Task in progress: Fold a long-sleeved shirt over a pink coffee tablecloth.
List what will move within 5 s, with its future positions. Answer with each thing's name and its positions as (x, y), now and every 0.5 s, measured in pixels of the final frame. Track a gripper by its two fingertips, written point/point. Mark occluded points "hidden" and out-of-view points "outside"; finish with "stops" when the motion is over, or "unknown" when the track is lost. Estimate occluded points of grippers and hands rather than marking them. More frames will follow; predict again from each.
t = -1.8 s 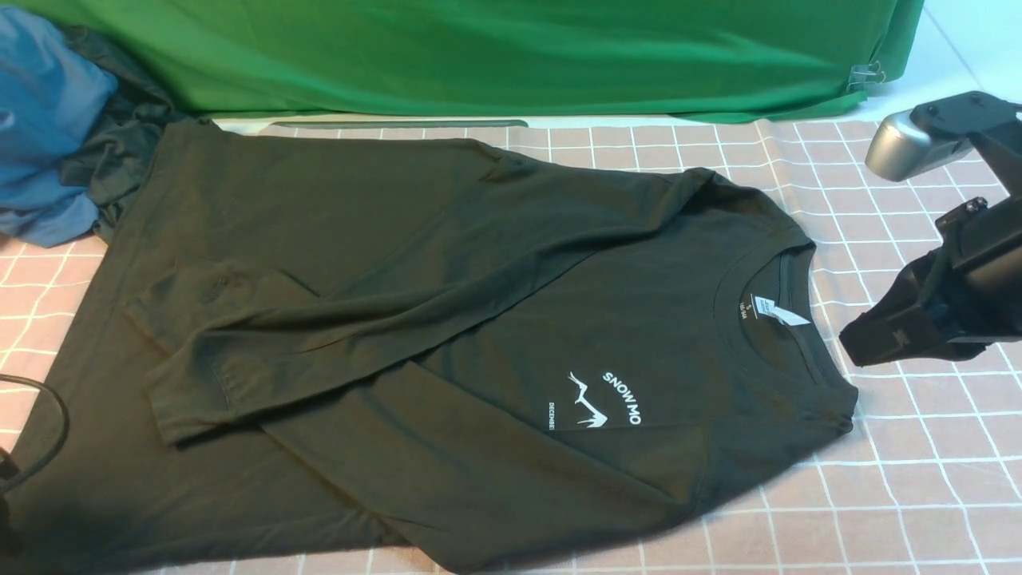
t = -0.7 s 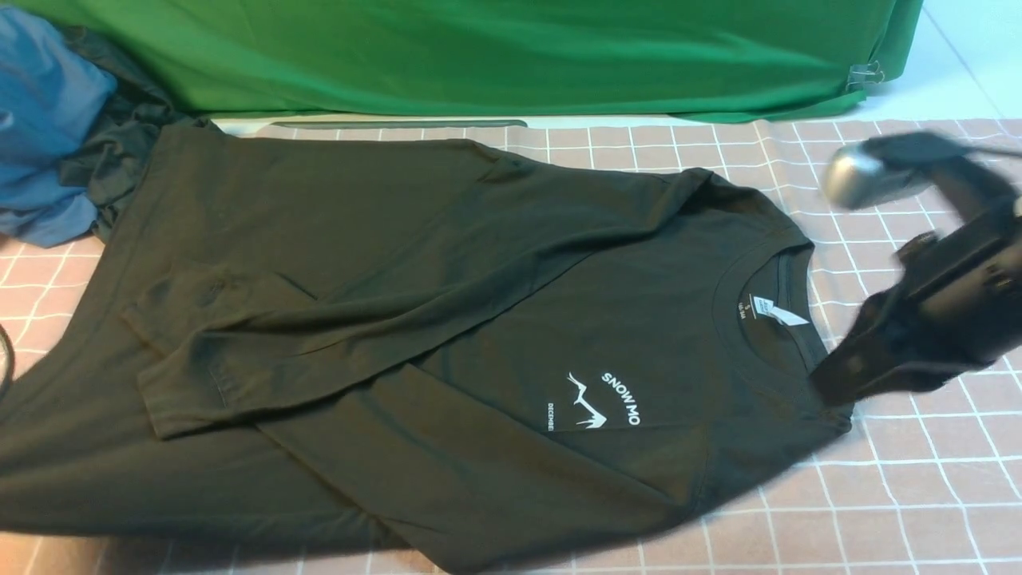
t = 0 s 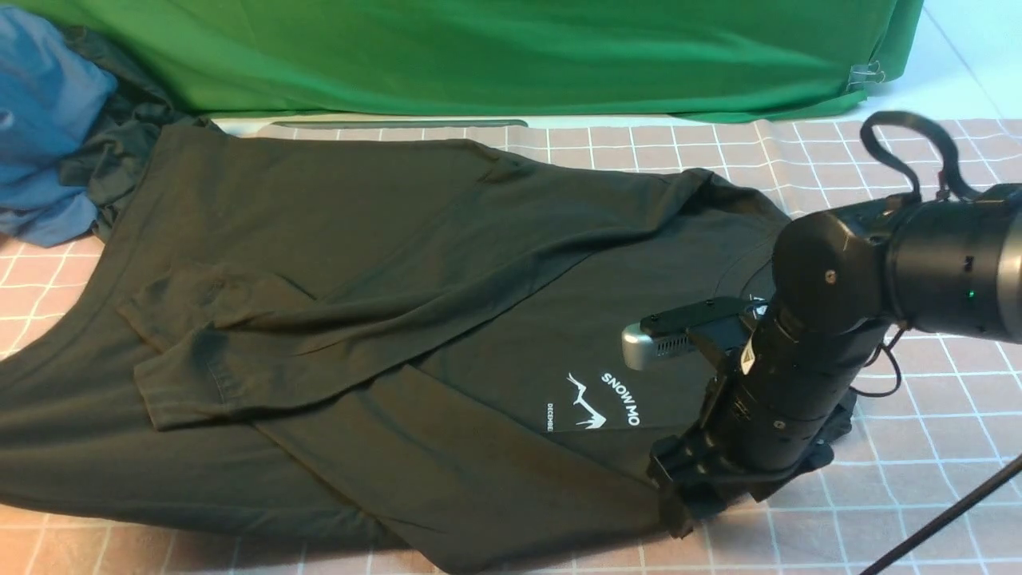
dark long-sleeved shirt: (418, 339) (418, 339) (433, 326) (449, 303) (442, 297) (459, 265) (463, 240) (465, 237) (468, 239) (470, 242) (472, 254)
robot's left gripper: outside outside outside outside (5, 266)/(9, 261) (82, 144)/(86, 139) (132, 99)/(135, 95) (160, 110)/(163, 106) (154, 113)/(182, 84) (130, 83)/(134, 81) (109, 270)/(111, 269)
robot's right gripper: (665, 514)/(743, 485) (680, 486)/(700, 477) (758, 468)/(765, 464) (802, 358)/(809, 355) (764, 288)/(770, 284) (761, 190)/(767, 188) (746, 168)/(751, 166) (731, 154)/(736, 152) (721, 136)/(749, 125) (797, 13)/(802, 12) (852, 126)/(856, 125)

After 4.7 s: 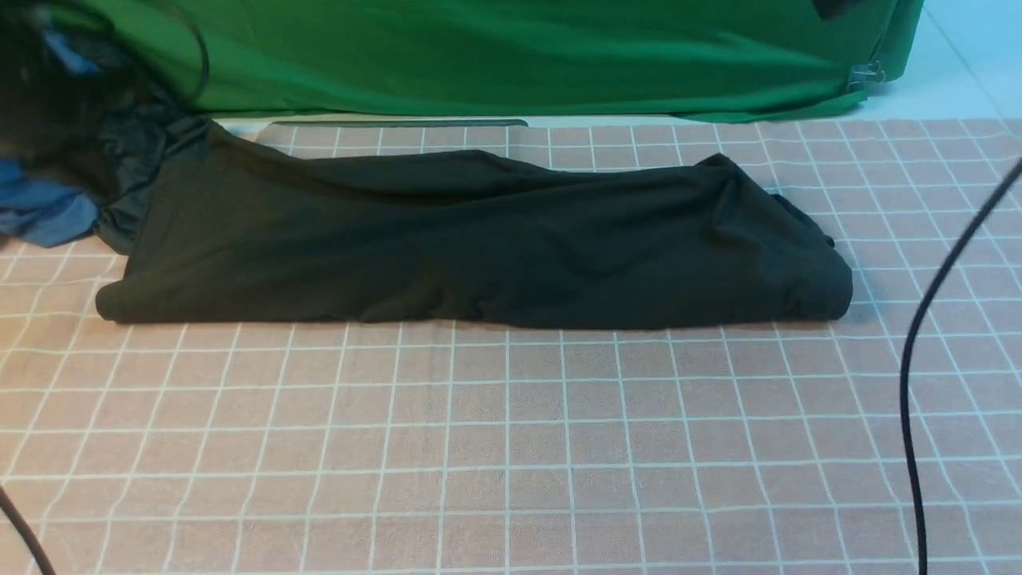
dark long-sleeved shirt: (471, 243) (473, 261) (474, 280) (476, 299) (477, 318) (479, 336) (480, 355) (482, 374) (483, 393) (485, 411) (486, 430)
robot's left gripper: (102, 190)/(103, 189) (103, 277)/(129, 271) (89, 317)/(168, 297) (119, 309)/(125, 307) (94, 272)/(100, 271) (101, 271)/(107, 269) (87, 257)/(93, 255) (22, 449)/(30, 447) outside/(25, 504) (1, 358)/(89, 314) (139, 267)/(206, 238)
robot's right gripper: (833, 3)/(838, 2) (848, 152)/(852, 150) (845, 147)/(849, 145) (863, 155)/(868, 154) (834, 302)/(907, 296) (797, 300)/(841, 298) (871, 313)/(880, 312) (971, 471)/(982, 469) (974, 503)/(1003, 498) (964, 508)/outside (971, 434)/outside

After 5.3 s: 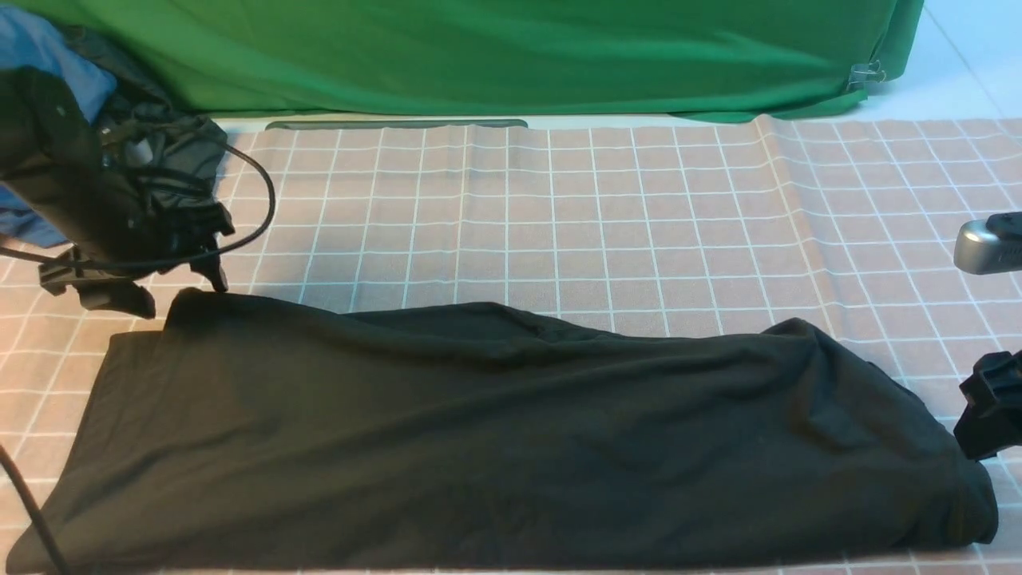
dark long-sleeved shirt: (487, 442) (485, 440) (483, 438) (481, 435) (478, 433) (476, 431) (474, 428) (472, 426) stops
robot's left gripper: (152, 301)/(218, 281) (175, 316)/(211, 307) (128, 272)/(136, 271) (98, 290)/(106, 289) (114, 309)/(122, 309) (114, 309)/(122, 309) (109, 310)/(117, 309) (96, 309)/(104, 308) (103, 283)/(111, 283) (26, 280)/(83, 277) (174, 321)/(175, 321)
robot's right gripper: (970, 432)/outside (960, 424)/outside (952, 408)/(1020, 402) (951, 355)/(1020, 349) (870, 311)/(929, 297) (822, 334)/(879, 319) (830, 332)/(836, 330) (829, 313)/(836, 312) (827, 305)/(835, 303) (819, 281)/(857, 270) (795, 313)/(798, 311)

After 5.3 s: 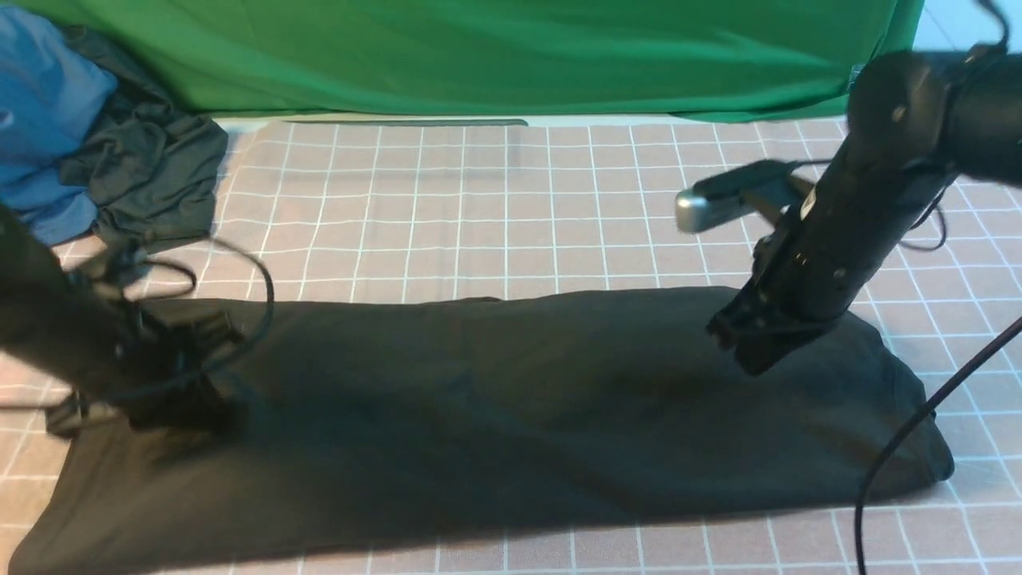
dark long-sleeved shirt: (466, 420) (460, 425) (459, 425) (458, 425) (468, 423) (526, 415) (562, 410) (511, 416) (461, 421) (429, 425) (425, 426)
robot's left gripper: (215, 412)/(217, 411) (117, 460)/(119, 460) (56, 347)/(59, 346) (64, 329)/(66, 328) (66, 337)/(68, 336) (86, 335)/(88, 334) (94, 326)/(96, 325) (110, 324)/(112, 323) stops
robot's right gripper: (748, 356)/(751, 354) (775, 381)/(779, 379) (943, 351)/(981, 345) (858, 410)/(938, 401) (859, 417)/(871, 414) outside (846, 175)/(862, 174) (534, 209)/(550, 209) (368, 219)/(385, 223) (291, 321)/(312, 324) (243, 336)/(265, 339)

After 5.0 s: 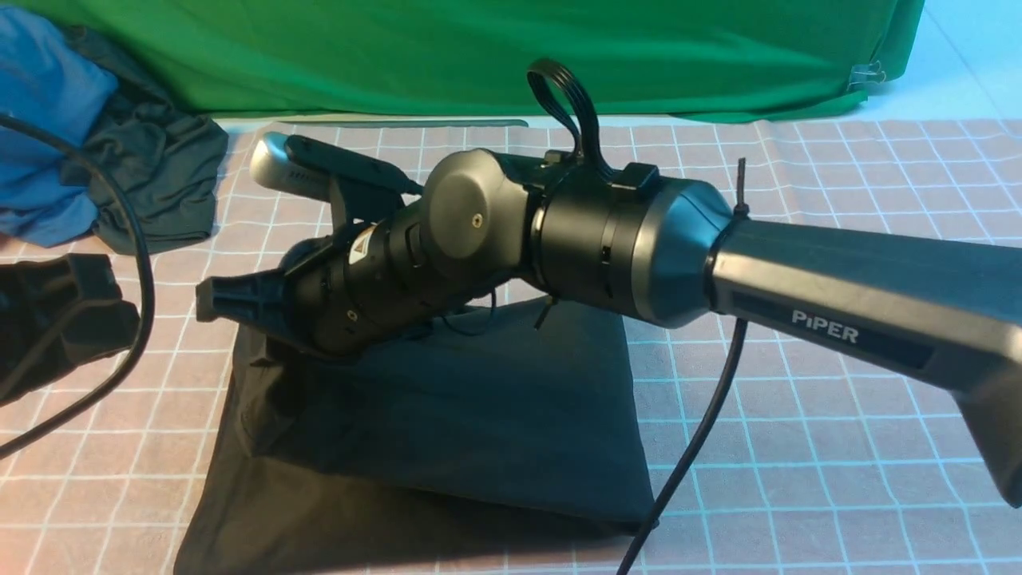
robot's left gripper: (114, 322)/(116, 321) (114, 322)/(116, 321) (160, 355)/(162, 354) (265, 363)/(267, 362) (303, 320)/(347, 320) (310, 350)/(356, 352) (332, 354)/(333, 355) (317, 304)/(319, 304) (314, 272)/(315, 272) (298, 286)/(300, 286) (264, 380)/(266, 379)
robot's right gripper: (243, 336)/(265, 339) (218, 349)/(281, 347) (539, 141)/(543, 140) (705, 253)/(709, 251) (699, 258)/(703, 256) (693, 247)/(697, 245) (691, 241)/(695, 239) (689, 237)/(693, 234) (688, 237)/(692, 235) (687, 237)/(691, 235) (721, 239)/(724, 236)

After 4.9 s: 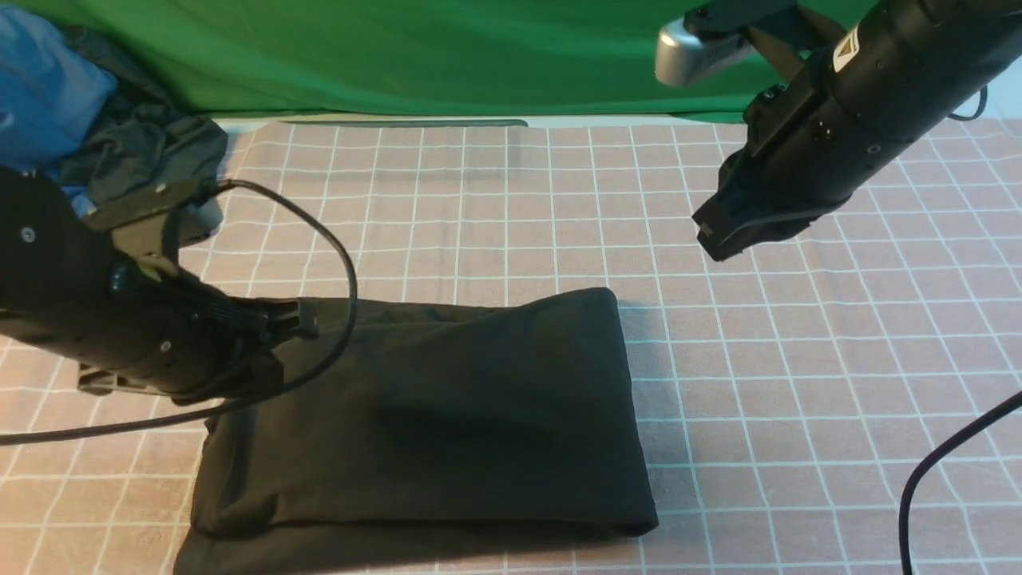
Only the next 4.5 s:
robot's left gripper: (269, 374)/(271, 374) (216, 306)/(218, 306) outside outside outside outside outside (41, 493)/(44, 492) stops
robot's right gripper: (713, 236)/(717, 234) (876, 110)/(881, 108) outside outside outside outside outside outside stops

